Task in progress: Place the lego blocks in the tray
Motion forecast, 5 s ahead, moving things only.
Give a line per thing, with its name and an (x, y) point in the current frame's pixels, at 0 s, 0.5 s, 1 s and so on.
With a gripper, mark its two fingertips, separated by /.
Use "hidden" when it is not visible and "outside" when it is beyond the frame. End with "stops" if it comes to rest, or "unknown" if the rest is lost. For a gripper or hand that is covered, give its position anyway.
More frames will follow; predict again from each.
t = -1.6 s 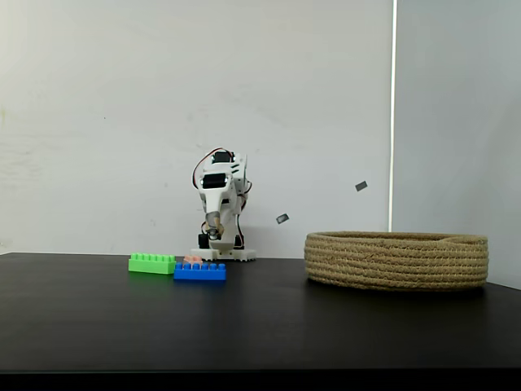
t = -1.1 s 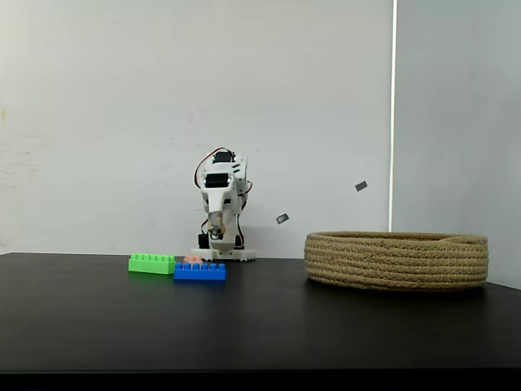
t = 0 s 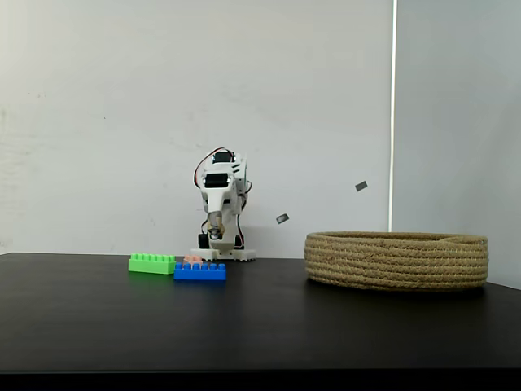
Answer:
blue lego block: (199, 272) (199, 272) (199, 272) (201, 272) (202, 271) (209, 264) (274, 217) hidden hidden hidden hidden
white robot gripper: (215, 236)/(217, 239) (202, 233)/(210, 240) (190, 230)/(203, 242) (193, 250)/(203, 255) (197, 270)/(203, 267) (205, 268)/(209, 264) (270, 219)/(268, 219) (346, 196)/(338, 206) (324, 199)/(321, 214) (248, 203)/(253, 214) (182, 218)/(196, 225)

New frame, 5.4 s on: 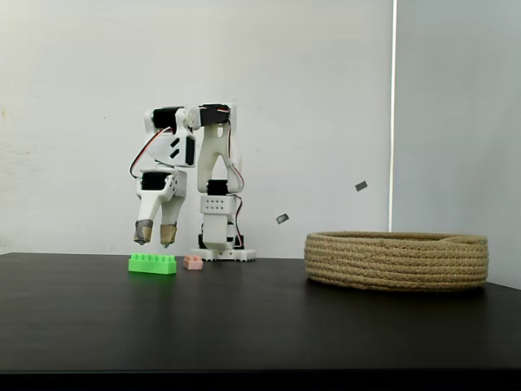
green lego block: (151, 263) (151, 263) (166, 257) (253, 248) (340, 239) hidden hidden hidden hidden hidden hidden
white robot gripper: (141, 244)/(165, 247) (131, 263)/(151, 261) (147, 264)/(156, 260) (237, 232)/(238, 235) (327, 200)/(320, 211) (318, 186)/(308, 203) (244, 184)/(234, 207) (154, 196)/(192, 219) (134, 226)/(193, 239) (149, 243)/(210, 256) (152, 250)/(209, 263)

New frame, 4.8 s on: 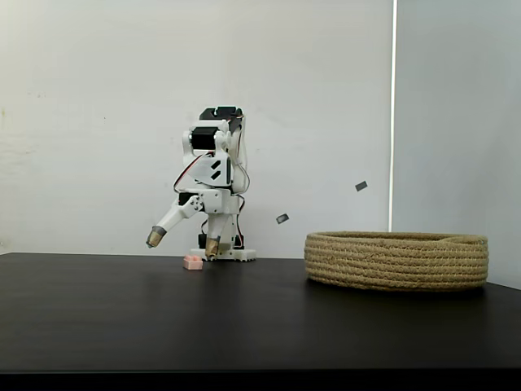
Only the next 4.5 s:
pink lego block: (193, 262) (193, 262) (193, 262) (236, 218) (332, 184) hidden hidden hidden hidden hidden
white robot gripper: (149, 247)/(210, 261) (157, 254)/(208, 265) (174, 263)/(204, 265) (235, 220)/(247, 222) (340, 182)/(337, 191) (369, 174)/(354, 201) (319, 189)/(309, 204) (260, 230)/(256, 232) (245, 249)/(240, 251) (245, 249)/(241, 251)

